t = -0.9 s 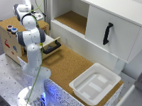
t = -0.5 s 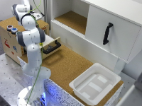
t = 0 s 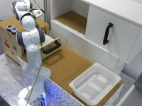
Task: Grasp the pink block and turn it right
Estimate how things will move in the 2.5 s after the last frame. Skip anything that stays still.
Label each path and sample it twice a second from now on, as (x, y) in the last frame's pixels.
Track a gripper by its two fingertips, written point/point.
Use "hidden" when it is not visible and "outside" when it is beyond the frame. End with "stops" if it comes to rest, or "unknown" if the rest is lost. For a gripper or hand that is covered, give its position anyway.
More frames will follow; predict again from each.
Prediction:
gripper: (29, 22)/(27, 24) (31, 20)/(29, 21) (32, 21)/(29, 21) (30, 22)/(27, 22) (31, 25)/(28, 24) (33, 26)/(30, 25)

